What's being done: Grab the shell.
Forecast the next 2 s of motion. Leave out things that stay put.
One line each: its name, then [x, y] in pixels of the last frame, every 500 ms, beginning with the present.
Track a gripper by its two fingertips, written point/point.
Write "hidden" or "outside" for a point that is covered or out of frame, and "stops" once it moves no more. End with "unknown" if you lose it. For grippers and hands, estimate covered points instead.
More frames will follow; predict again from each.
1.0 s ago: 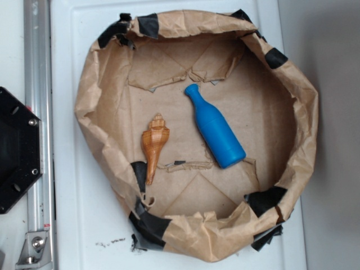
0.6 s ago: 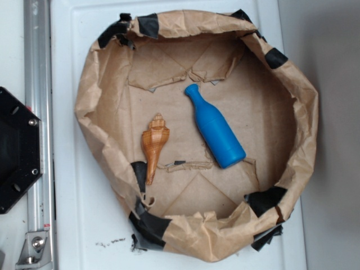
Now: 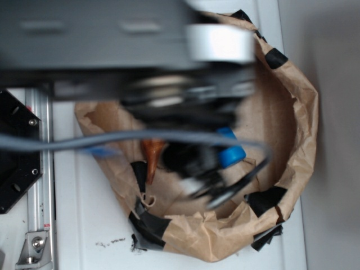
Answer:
orange-brown spiral shell: [155, 144] [155, 144] [155, 146] [140, 143] hidden
black robot gripper: [151, 104]/[183, 166] [147, 111]/[187, 155] [137, 127]/[171, 163] [130, 132]/[150, 156] [138, 126]/[145, 152]

